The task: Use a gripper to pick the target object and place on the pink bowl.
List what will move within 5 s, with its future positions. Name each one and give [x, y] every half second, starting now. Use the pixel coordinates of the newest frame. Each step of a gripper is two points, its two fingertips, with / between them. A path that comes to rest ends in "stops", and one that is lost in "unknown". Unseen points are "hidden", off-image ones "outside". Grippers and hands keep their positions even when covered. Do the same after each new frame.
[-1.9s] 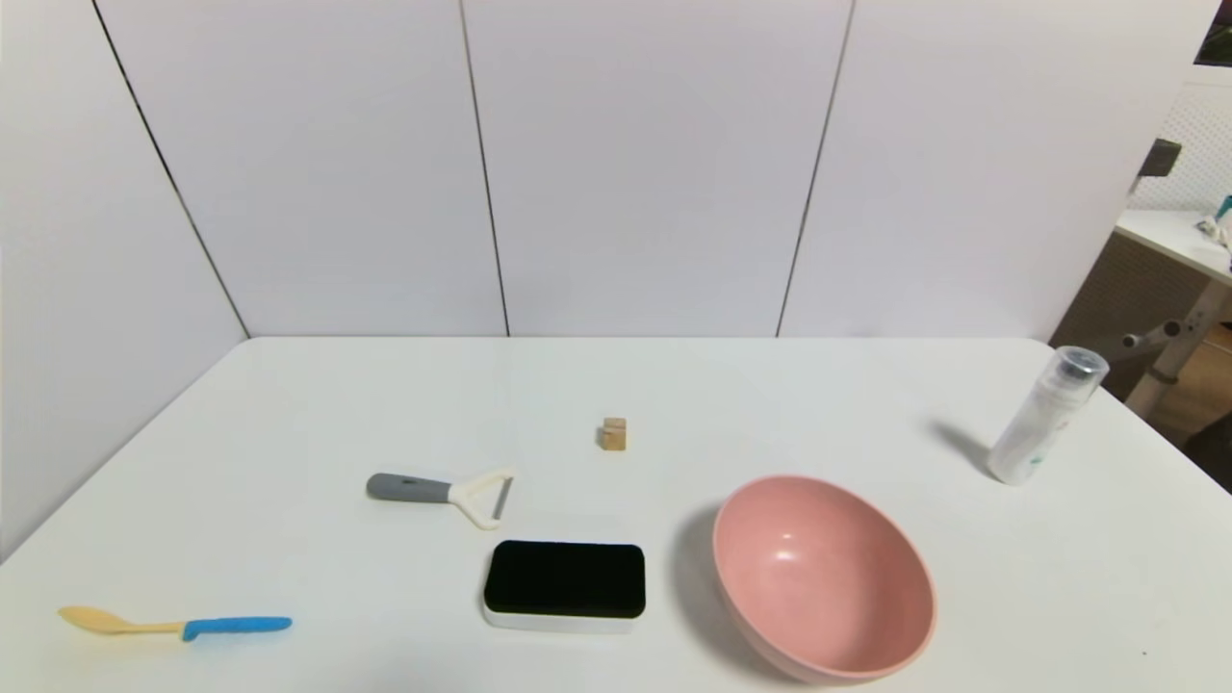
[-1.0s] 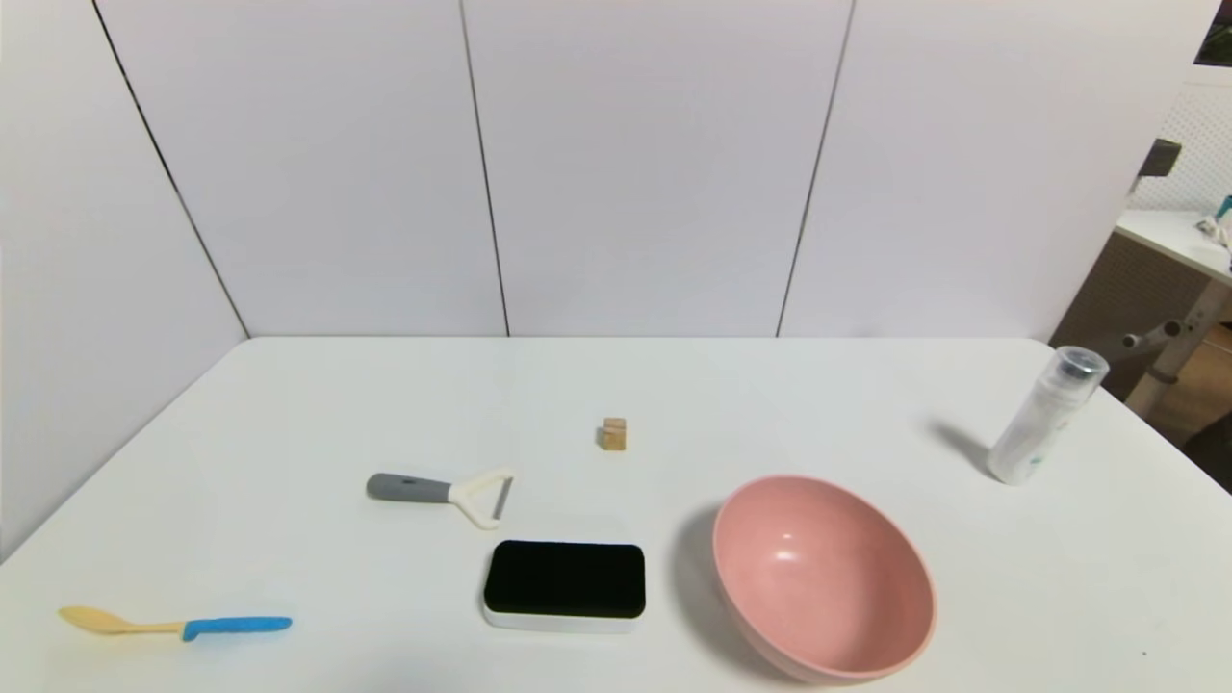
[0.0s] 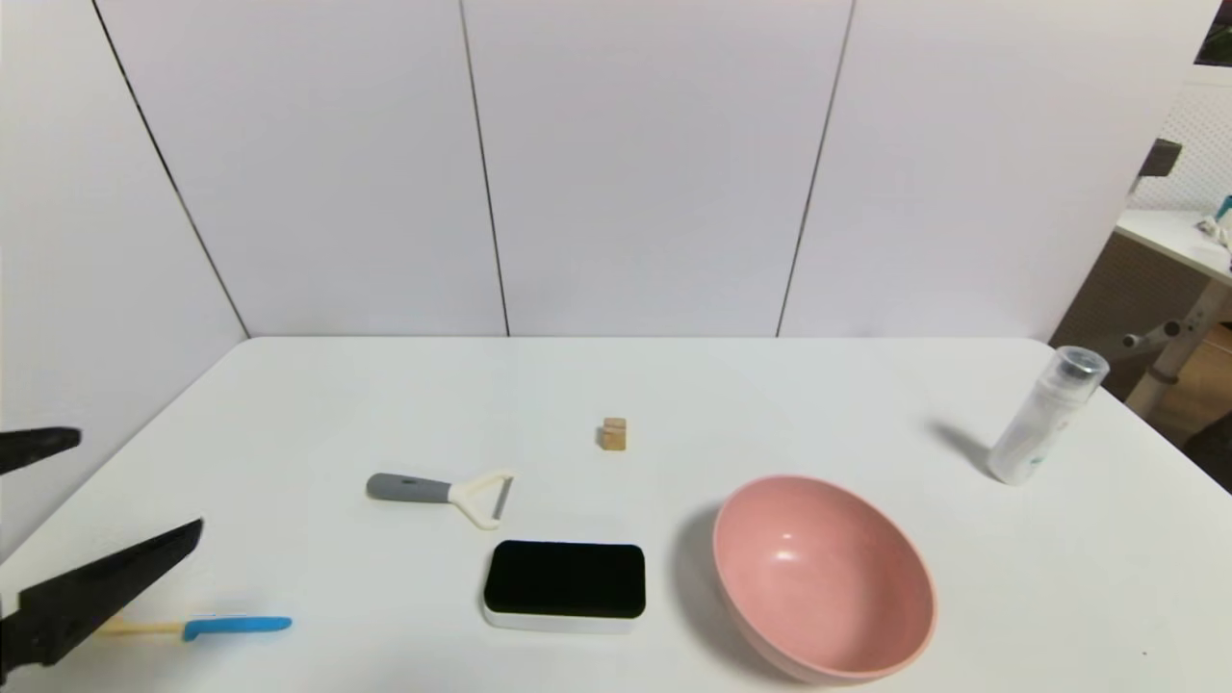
small wooden block: [614, 433] [614, 433] [614, 433] [614, 433] [614, 433] [614, 433] [614, 433] [614, 433] [611, 429] [610, 410] [666, 409]
robot's left gripper: [55, 439]/[181, 527] [365, 345]/[437, 420] [532, 335]/[578, 393] [578, 366]/[607, 415] [580, 376]/[605, 423] [593, 382]/[617, 432] [610, 398]/[634, 450] [612, 403]/[635, 455] [617, 419]/[627, 439] [619, 411]/[625, 423] [664, 400]/[671, 417]

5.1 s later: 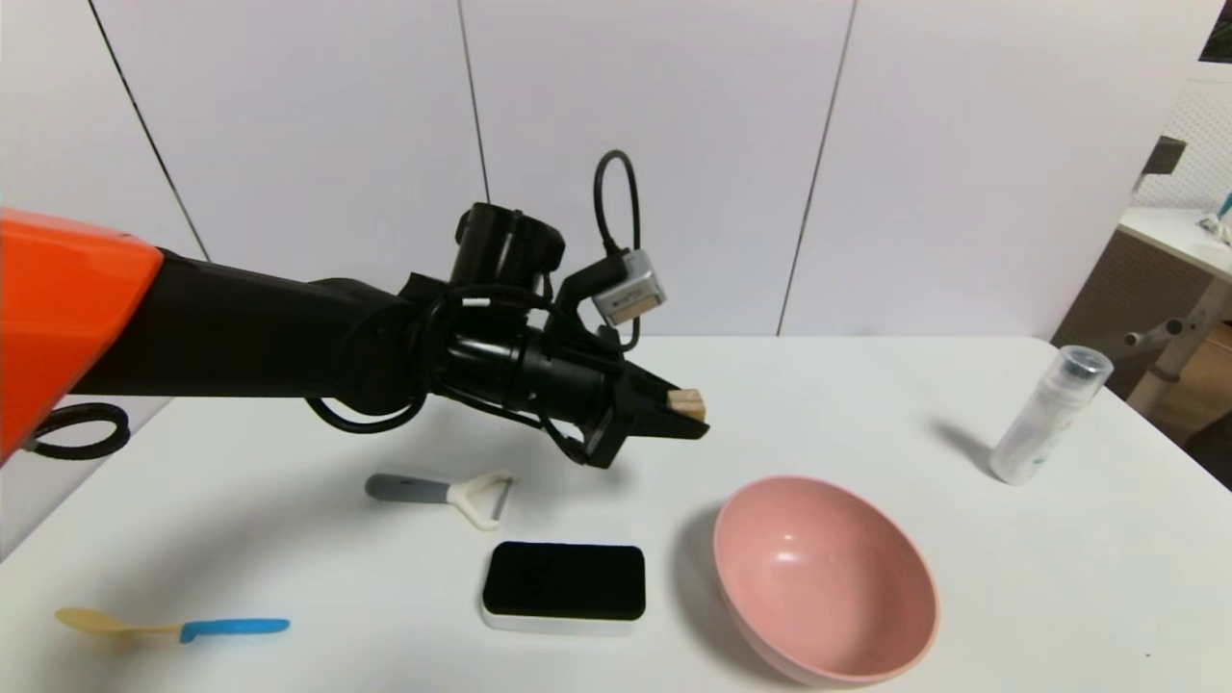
small wooden block: [685, 410] [784, 487] [882, 564] [829, 574] [782, 581] [803, 599] stops
robot's left gripper: [695, 407]/[702, 426] [853, 508]/[865, 539] [908, 567]/[922, 602] [872, 540]/[884, 571] [831, 509]/[862, 589] [755, 434]/[796, 534] [484, 398]/[516, 482] [273, 434]/[333, 504] [63, 473]/[179, 523] outside/[47, 632] outside

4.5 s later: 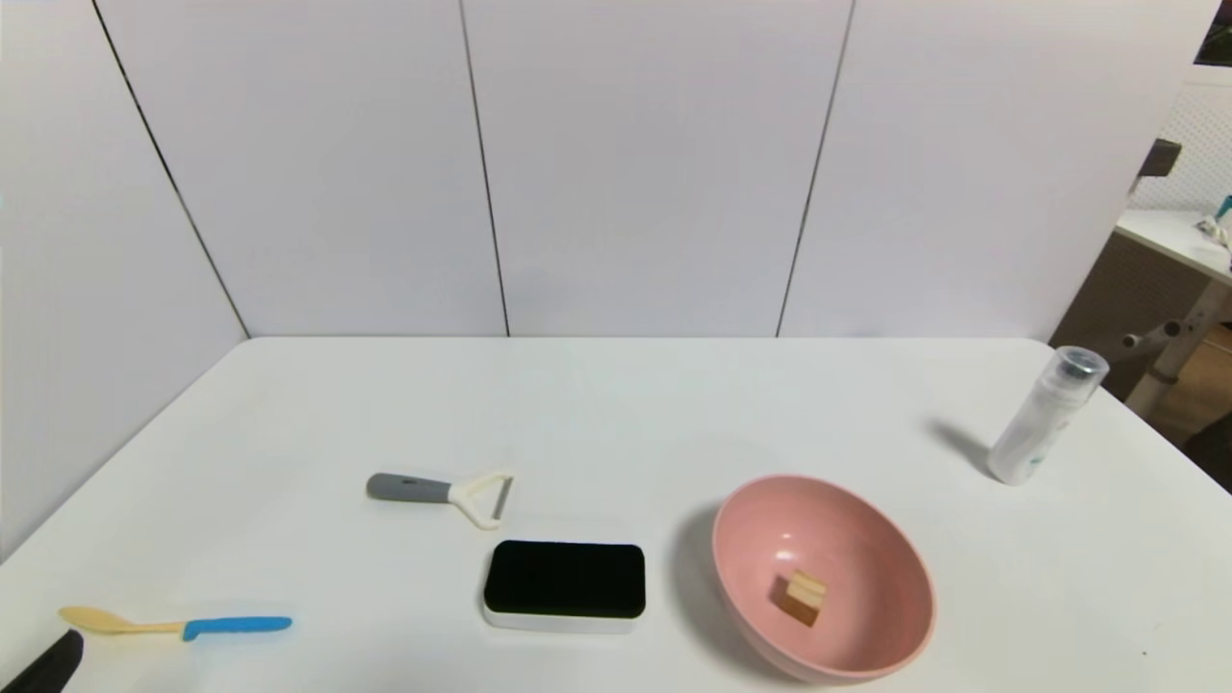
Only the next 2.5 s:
robot's left gripper: outside/[44, 642] outside outside stops

